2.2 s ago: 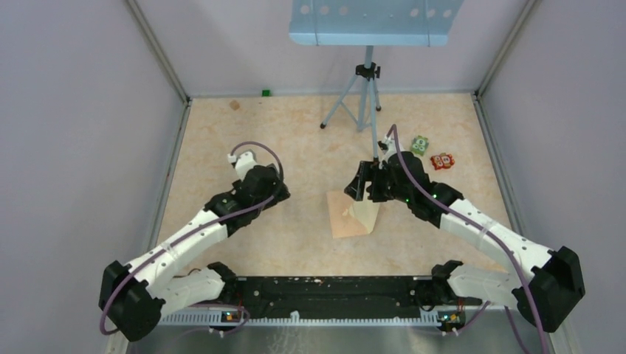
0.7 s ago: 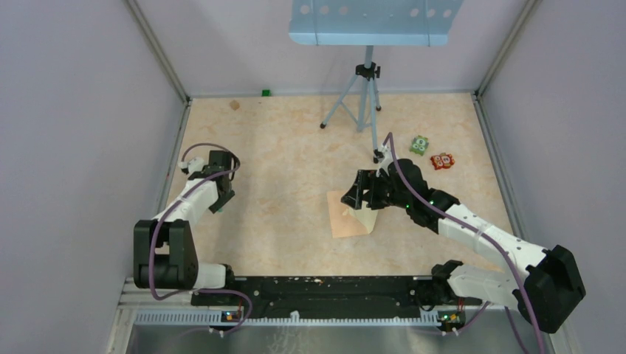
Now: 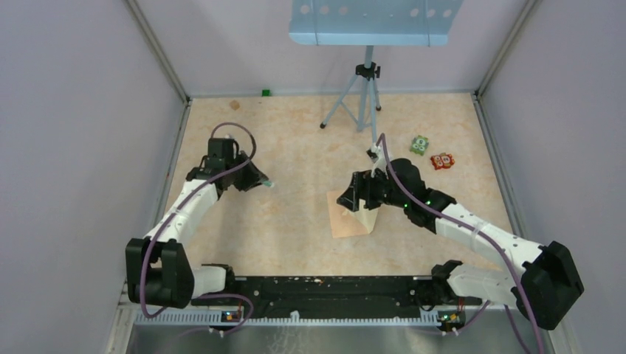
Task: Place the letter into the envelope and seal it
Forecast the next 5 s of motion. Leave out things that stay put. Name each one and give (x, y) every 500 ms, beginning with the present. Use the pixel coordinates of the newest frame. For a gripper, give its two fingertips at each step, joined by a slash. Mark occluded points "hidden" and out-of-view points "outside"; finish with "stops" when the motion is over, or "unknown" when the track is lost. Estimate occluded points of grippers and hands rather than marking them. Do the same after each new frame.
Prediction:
green and white glue stick: (266, 183) (312, 185) (320, 188) (324, 190) (324, 190) (322, 180) (318, 164) (317, 164) (313, 167) (310, 171) (320, 187)
small white cap: (272, 185) (319, 188) (326, 192) hidden hidden hidden (313, 154) (313, 154) (311, 156) (307, 158) (323, 178)
robot's left gripper: (263, 182)/(266, 179) (310, 182)/(313, 180) (322, 187)/(324, 186) (323, 187)/(325, 186) (323, 188)/(325, 187) (317, 182)/(325, 181) (309, 170)/(314, 168) (314, 167)/(318, 165) (320, 169)/(322, 168) (317, 171)/(320, 171) (321, 192)/(324, 196)
robot's right gripper: (338, 200)/(355, 195) (327, 204)/(341, 192) (327, 202)/(340, 187) (325, 200)/(332, 192) (325, 199)/(329, 195) (322, 188)/(326, 186) (317, 179)/(321, 178) (314, 180)/(317, 180) (310, 181)/(314, 181) (310, 188)/(327, 185) (336, 174)/(353, 170)

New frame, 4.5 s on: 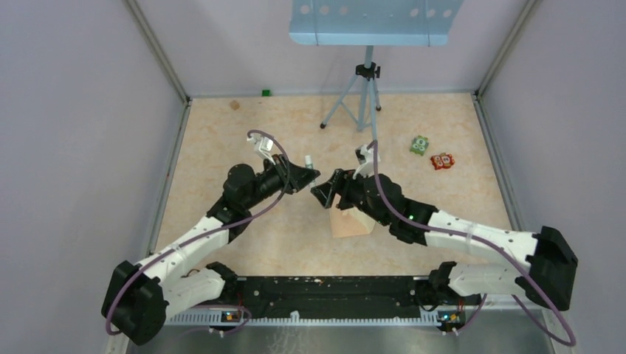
green and white glue stick: (310, 171) (320, 188) (326, 199) (327, 200) (328, 199) (329, 199) (328, 198) (323, 190) (314, 168) stops
small white cap: (307, 158) (324, 179) (332, 194) hidden hidden hidden hidden hidden hidden hidden (398, 189)
robot's left gripper: (316, 172)/(319, 172) (322, 193)/(325, 197) (331, 202)/(333, 208) (333, 200)/(335, 206) (332, 198)/(335, 203) (332, 196)/(335, 202) (332, 199)/(335, 204) (320, 182)/(325, 184) (316, 172)/(320, 172) (317, 172)/(321, 173) (320, 167)/(324, 167)
robot's right gripper: (312, 188)/(330, 185) (337, 175)/(353, 171) (335, 195)/(347, 191) (333, 195)/(341, 192) (331, 192)/(339, 189) (333, 188)/(337, 187) (352, 176)/(356, 175) (393, 185)/(398, 186) (398, 185)/(403, 186) (396, 188)/(401, 189) (394, 187)/(412, 191)

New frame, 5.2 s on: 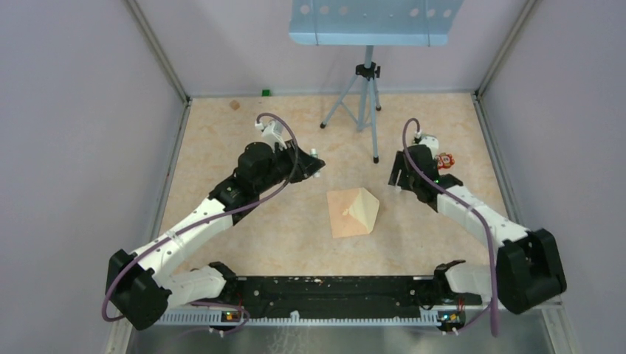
green and white glue stick: (316, 163) (316, 151) (320, 149) (321, 148) (320, 147) (327, 147) (328, 152) (321, 133) (327, 132) (332, 138) (330, 139)
robot's left gripper: (319, 163)/(323, 162) (321, 149)/(324, 147) (325, 148)/(328, 145) (325, 148)/(328, 145) (325, 147)/(328, 144) (331, 145)/(335, 145) (334, 149)/(336, 152) (318, 122)/(323, 121) (332, 134)/(336, 133) (337, 139)/(341, 139) (334, 140)/(338, 140)
robot's right gripper: (394, 177)/(414, 181) (347, 158)/(364, 154) (318, 163)/(333, 158) (318, 159)/(327, 155) (320, 158)/(324, 156) (323, 161)/(325, 159) (328, 166)/(328, 165) (337, 158)/(353, 149) (336, 159)/(355, 146) (332, 153)/(345, 144) (327, 154)/(332, 152)

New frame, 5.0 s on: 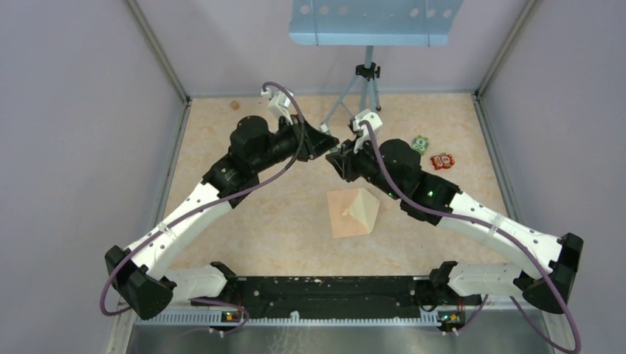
green and white glue stick: (330, 139) (323, 145) (319, 146) (320, 141) (321, 137) (320, 135) (320, 134) (321, 134) (318, 135) (324, 139) (323, 141)
robot's left gripper: (334, 140)/(338, 140) (329, 142)/(332, 145) (326, 144)/(328, 147) (322, 131)/(327, 131) (323, 136)/(328, 136) (323, 135)/(327, 134) (323, 133)/(327, 132) (322, 133)/(326, 134) (322, 134)/(326, 135) (329, 140)/(333, 140) (329, 140)/(333, 140)
robot's right gripper: (327, 154)/(332, 151) (318, 163)/(320, 159) (321, 177)/(328, 161) (330, 160)/(354, 145) (316, 152)/(337, 138) (314, 151)/(330, 140) (318, 148)/(323, 145) (327, 145)/(328, 143) (326, 160)/(340, 143) (321, 159)/(339, 141) (322, 150)/(327, 146)

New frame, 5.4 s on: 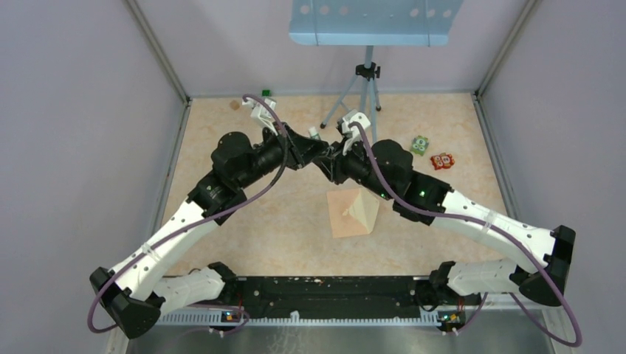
green and white glue stick: (319, 143) (317, 145) (317, 149) (315, 138) (313, 136) (312, 136) (310, 143) (305, 137) stops
robot's left gripper: (323, 141)/(326, 142) (322, 141)/(325, 143) (325, 149)/(327, 152) (317, 133)/(321, 133) (317, 137)/(321, 136) (315, 135)/(318, 134) (316, 140)/(319, 143) (311, 134)/(314, 136) (313, 131)/(316, 130) stops
robot's right gripper: (313, 157)/(317, 154) (308, 159)/(311, 156) (311, 170)/(311, 165) (315, 156)/(333, 142) (312, 151)/(325, 143) (310, 147)/(316, 144) (309, 158)/(311, 154) (316, 159)/(332, 141) (311, 156)/(331, 142) (308, 144)/(322, 134) (308, 142)/(313, 138)

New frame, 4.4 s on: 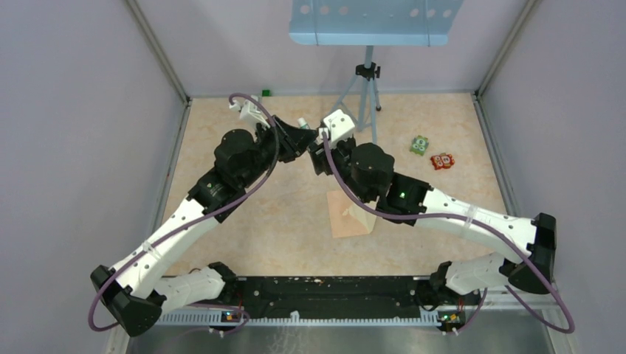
green and white glue stick: (308, 134) (308, 133) (306, 134) (304, 132) (305, 133) (308, 139) (330, 161) (352, 194) (358, 219) stops
robot's left gripper: (313, 133)/(317, 132) (312, 132)/(316, 131) (312, 133)/(315, 133) (309, 132)/(312, 130) (310, 135)/(313, 132) (309, 140)/(316, 134) (295, 137)/(319, 143) (330, 171)/(341, 206) (353, 205)/(352, 235) (357, 209)/(357, 230) (359, 213)/(358, 230)
robot's right gripper: (307, 144)/(324, 133) (308, 142)/(313, 138) (307, 153)/(317, 137) (313, 150)/(328, 136) (305, 148)/(314, 140) (309, 148)/(313, 145) (334, 170)/(339, 167) (360, 209)/(364, 207) (366, 231)/(370, 228) stops

